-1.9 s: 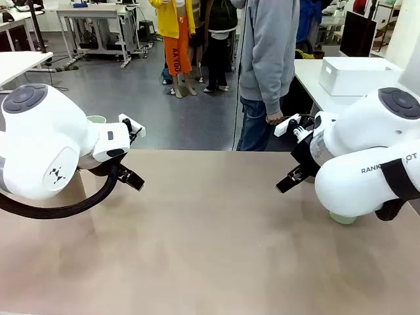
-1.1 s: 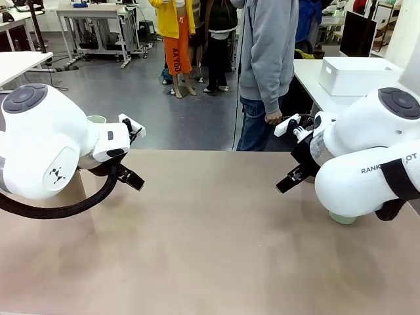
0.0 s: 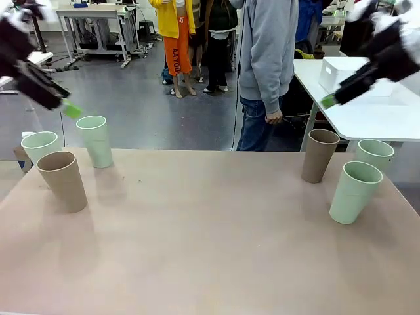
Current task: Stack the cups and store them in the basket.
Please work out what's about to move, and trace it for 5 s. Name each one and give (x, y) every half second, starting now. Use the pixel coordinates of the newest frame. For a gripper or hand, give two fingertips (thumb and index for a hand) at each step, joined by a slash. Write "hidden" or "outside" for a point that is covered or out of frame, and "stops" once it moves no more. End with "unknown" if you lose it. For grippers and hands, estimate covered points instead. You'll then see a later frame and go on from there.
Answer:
hand on the left: (282, 120)/(278, 123) (282, 120)/(278, 123) (282, 120)/(278, 123) (282, 120)/(278, 123) (279, 120)/(275, 123) (253, 116)/(248, 117) (229, 117)/(224, 117) (207, 133)/(203, 134) (170, 146)/(164, 146) (164, 148)/(158, 148) (166, 148)/(161, 149)
hand on the right: outside outside outside outside outside outside (270, 101)/(272, 99) outside (249, 135)/(252, 133) (243, 143)/(246, 143) (241, 144)/(244, 146)
robot's left gripper: (71, 115)/(64, 97) (4, 121)/(10, 101) (2, 124)/(8, 105) stops
robot's right gripper: (346, 90)/(329, 105) (419, 103)/(412, 117) (417, 110)/(412, 122) stops

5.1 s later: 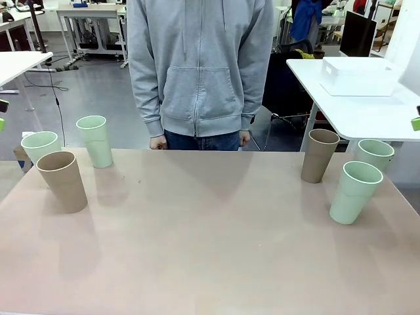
hand on the left: (166, 148)/(161, 149) (159, 151)/(154, 153) (164, 150)/(159, 151) (170, 149)/(164, 149) stops
hand on the right: (241, 144)/(244, 146) (245, 144)/(247, 144) (246, 147)/(249, 148) (247, 150)/(251, 151) stops
robot's left gripper: (2, 125)/(7, 107) (2, 125)/(7, 107) (2, 125)/(7, 107) outside/(4, 105) outside outside outside outside outside/(4, 126) outside/(10, 145) outside/(13, 148)
robot's right gripper: (417, 113)/(411, 125) (417, 113)/(411, 125) (417, 113)/(411, 125) (419, 112)/(413, 122) outside outside (418, 137)/outside (419, 135)/outside (399, 151)/(414, 165) (387, 164)/(398, 179) (384, 165)/(394, 179)

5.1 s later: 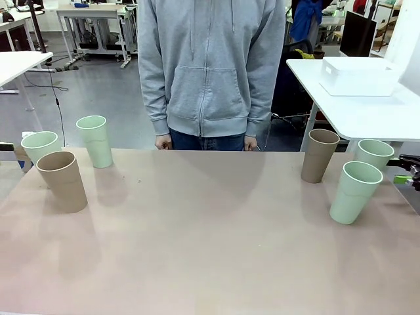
light green cup: (367, 167) (367, 167) (367, 167) (367, 167) (367, 167) (367, 167) (367, 167) (367, 167) (365, 167) (362, 166) (359, 166)
robot's left gripper: outside/(13, 148) (14, 167)/(24, 153) (24, 169)/(32, 155) (31, 170)/(38, 156) (34, 170)/(44, 156) (40, 172)/(50, 158) (41, 171)/(52, 157) (43, 174)/(54, 159) (50, 175)/(60, 160) stops
robot's right gripper: (383, 165)/(394, 179) (377, 165)/(386, 179) (374, 165)/(384, 179) (373, 165)/(383, 178) (373, 165)/(383, 178) (371, 165)/(381, 178) (365, 165)/(374, 178) (358, 167)/(367, 179) (351, 167)/(359, 179) (346, 166)/(353, 178) (343, 166)/(351, 177)

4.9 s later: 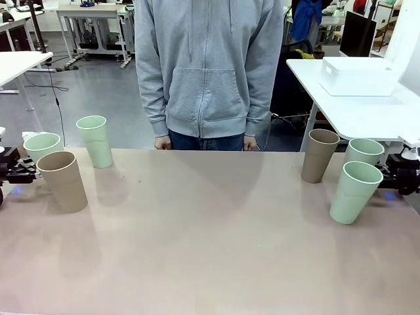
light green cup: (49, 163) (50, 163) (51, 163) (51, 163) (40, 152) (13, 113) (15, 83) (27, 105) (37, 121) (47, 132) (58, 134)
light green cup: (359, 166) (358, 166) (358, 165) (358, 165) (375, 154) (398, 126) (405, 102) (401, 118) (397, 125) (393, 127) (372, 132)
robot's left gripper: (53, 174)/(63, 160) (55, 173)/(64, 160) (57, 172)/(64, 161) (54, 173)/(64, 160) (46, 164)/(55, 151) (16, 124)/(27, 111) (12, 84)/(26, 75) (35, 114)/(47, 103) (37, 134)/(50, 120) (54, 144)/(67, 129) (76, 139)/(87, 123)
robot's right gripper: (344, 166)/(351, 177) (342, 167)/(349, 176) (342, 167)/(347, 175) (342, 167)/(349, 176) (355, 155)/(362, 166) (380, 125)/(387, 138) (389, 99)/(395, 110) (383, 116)/(389, 127) (379, 130)/(386, 142) (371, 128)/(381, 141) (343, 135)/(358, 151)

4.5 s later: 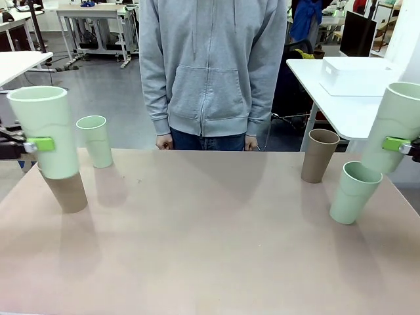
light green cup: (47, 132) (58, 134) (69, 136) (81, 138) (86, 142) stops
light green cup: (393, 127) (372, 132) (352, 137) (331, 142) (327, 144) stops
light green cup: (96, 141) (96, 141) (96, 141) (96, 141) hidden hidden hidden hidden hidden (91, 114) (57, 34)
brown cup: (319, 156) (319, 156) (319, 156) (319, 156) (319, 156) (319, 156) (319, 156) (319, 156) (319, 156) (315, 113) (331, 49)
hand on the left: (173, 148)/(167, 149) (172, 148)/(167, 149) (172, 148)/(166, 149) (171, 148)/(166, 149) (171, 148)/(166, 149) (171, 148)/(166, 149) (166, 148)/(161, 149) (147, 142)/(138, 143) (117, 128)/(101, 130) (106, 105)/(76, 106) (80, 20)/(36, 20)
hand on the right: (245, 150)/(250, 151) (245, 150)/(250, 151) (245, 150)/(250, 151) (245, 150)/(249, 151) (245, 150)/(249, 151) (245, 150)/(249, 151) (247, 150)/(251, 151) (261, 149)/(270, 148) (290, 145)/(309, 141) (307, 96)/(335, 102) (315, 27)/(363, 26)
robot's left gripper: (54, 144)/(67, 129) (76, 139)/(87, 123) (82, 147)/(94, 131) (88, 151)/(99, 134) (94, 155)/(104, 138) stops
robot's right gripper: (371, 128)/(381, 141) (343, 135)/(358, 151) (327, 142)/(336, 156) (312, 142)/(315, 155) (308, 145)/(311, 158) stops

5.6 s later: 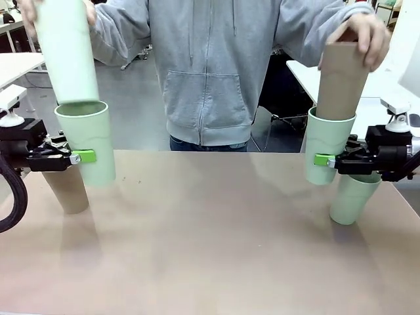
light green cup: (67, 47) (74, 83) (81, 118) stops
brown cup: (64, 182) (64, 182) (64, 182) (64, 182) (62, 166) (41, 97) (50, 64) (56, 42) (66, 74) (72, 93) (72, 93)
brown cup: (341, 86) (337, 106) (332, 125) stops
light green cup: (354, 192) (354, 192) (354, 192) (354, 192) (357, 176) (366, 107) (357, 80) (348, 66) (341, 87) (337, 99) (337, 100)
hand on the left: (93, 22)/(30, 20) (75, 35)/(35, 39) (58, 49)/(40, 58) (75, 145)/(48, 141) (75, 138)/(43, 135) (54, 69)/(15, 48) (69, 35)/(16, 26) (83, 18)/(15, 14) (99, 32)/(66, 20) (124, 67)/(113, 54) (161, 134)/(155, 133)
hand on the right: (320, 68)/(363, 51) (335, 56)/(361, 37) (351, 45)/(359, 23) (336, 150)/(358, 148) (345, 149)/(374, 145) (348, 78)/(387, 67) (335, 53)/(387, 48) (322, 41)/(386, 38) (322, 50)/(360, 31) (303, 79)/(321, 58) (256, 138)/(262, 135)

